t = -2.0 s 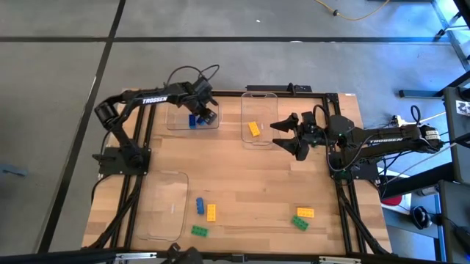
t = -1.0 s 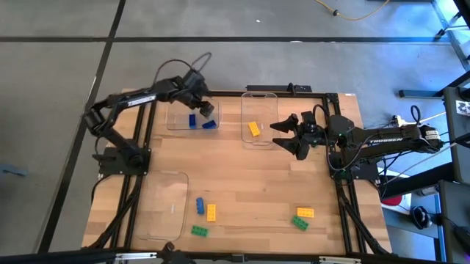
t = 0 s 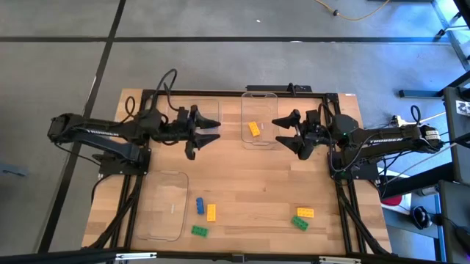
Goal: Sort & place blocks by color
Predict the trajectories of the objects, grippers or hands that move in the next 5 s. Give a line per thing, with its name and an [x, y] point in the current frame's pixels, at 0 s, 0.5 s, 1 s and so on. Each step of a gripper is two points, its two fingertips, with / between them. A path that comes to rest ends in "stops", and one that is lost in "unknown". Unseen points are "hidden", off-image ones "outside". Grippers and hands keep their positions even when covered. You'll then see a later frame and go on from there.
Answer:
robot's left gripper: [221, 124]/[220, 135] [221, 125]/[220, 135] [212, 169]/[211, 180] [213, 192]/[221, 200] [205, 207]/[214, 213] [200, 203]/[210, 206] [198, 203]/[208, 206] [200, 204]/[210, 207] [209, 202]/[218, 205] [218, 193]/[228, 197] [215, 189]/[224, 193]

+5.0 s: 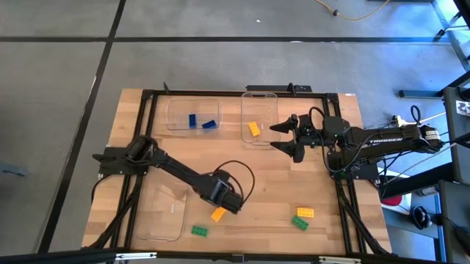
blue brick: hidden hidden hidden hidden [198, 120] [214, 131] [214, 130] [214, 128] hidden [193, 117] [196, 121]
robot's left gripper: [215, 189]/[224, 193] [215, 190]/[224, 194] [217, 192]/[224, 195] [219, 185]/[222, 188] [203, 133]/[206, 136] [219, 128]/[220, 131] [219, 127]/[219, 129] [219, 125]/[219, 127] [191, 103]/[194, 105] [195, 117]/[197, 119] [195, 120]/[198, 121]
robot's right gripper: [271, 143]/[270, 128] [271, 143]/[270, 128] [271, 143]/[270, 128] [271, 143]/[270, 128] [270, 145]/[270, 131] [273, 134]/[271, 122] [274, 133]/[272, 119] stops

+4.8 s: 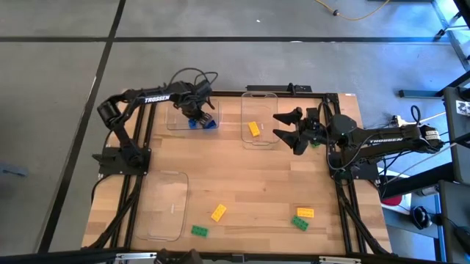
robot's left gripper: [195, 119]/[198, 120] [194, 118]/[198, 120] [196, 118]/[200, 120] [196, 118]/[200, 120] [195, 117]/[199, 119] [193, 116]/[200, 119] [192, 111]/[200, 116] [208, 93]/[215, 99] [226, 113]/[226, 124] [211, 111]/[211, 121] [211, 111]/[211, 121]

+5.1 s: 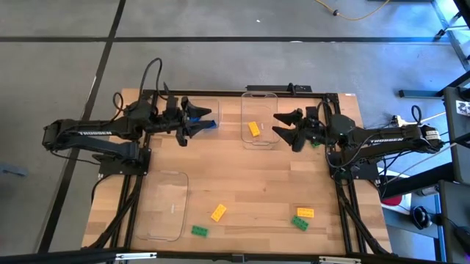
green brick: [313, 140] [313, 140] [313, 140] [313, 140] [313, 140] [306, 130] [299, 120] [290, 116] [279, 115] [268, 119] [251, 131]
robot's right gripper: [273, 127]/[274, 115] [301, 132]/[317, 127] [309, 147]/[324, 142] [307, 144]/[322, 140] [304, 144]/[318, 141] [308, 143]/[313, 141] [296, 124]/[300, 122] [285, 119]/[287, 116] [276, 119]/[278, 116] [264, 123]/[266, 119] [248, 136]/[248, 130]

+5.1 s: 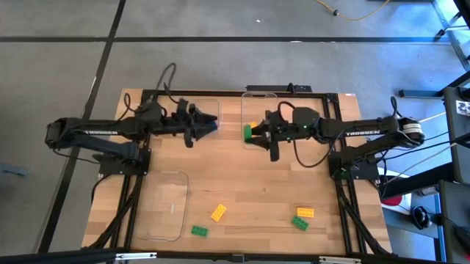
green brick: [248, 133] [236, 139] [229, 143] [228, 142] [214, 137] [199, 140] [193, 154] [188, 166] hidden hidden hidden
robot's left gripper: [218, 119]/[218, 127] [233, 129]/[234, 145] [237, 134]/[237, 149] [236, 138]/[237, 144] [221, 126]/[222, 132] [204, 138]/[204, 143] [203, 142]/[203, 148] [182, 182]/[181, 188] [169, 201]/[168, 208] [170, 200]/[169, 206] [169, 196]/[166, 212]
robot's right gripper: [246, 139]/[245, 133] [236, 147]/[235, 140] [227, 149]/[228, 142] [228, 150]/[228, 144] [251, 145]/[255, 127] [264, 145]/[266, 130] [264, 143]/[265, 128] stops

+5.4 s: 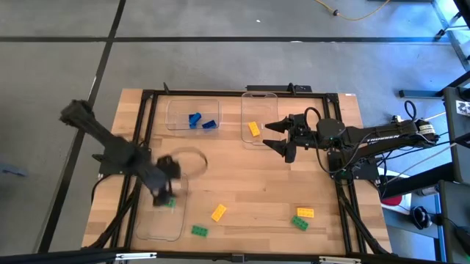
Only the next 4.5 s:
yellow brick: [305, 213] [305, 213] [305, 213] [305, 213] [305, 213] [305, 213] hidden hidden [266, 176] [250, 165]
robot's left gripper: [179, 179]/[179, 196] [198, 128]/[199, 143] [200, 125]/[200, 139] [200, 125]/[200, 139] [199, 123]/[200, 138] [199, 123]/[200, 137] [199, 123]/[200, 137] [199, 123]/[200, 137] [199, 123]/[201, 137] [204, 130]/[205, 143]
robot's right gripper: [263, 141]/[265, 126] [263, 141]/[265, 126] [263, 141]/[265, 126] [273, 162]/[277, 147] [316, 220]/[316, 201] [312, 224]/[312, 205] [309, 221]/[310, 205] [320, 206]/[320, 199] [278, 195]/[280, 191] [246, 173]/[247, 168]

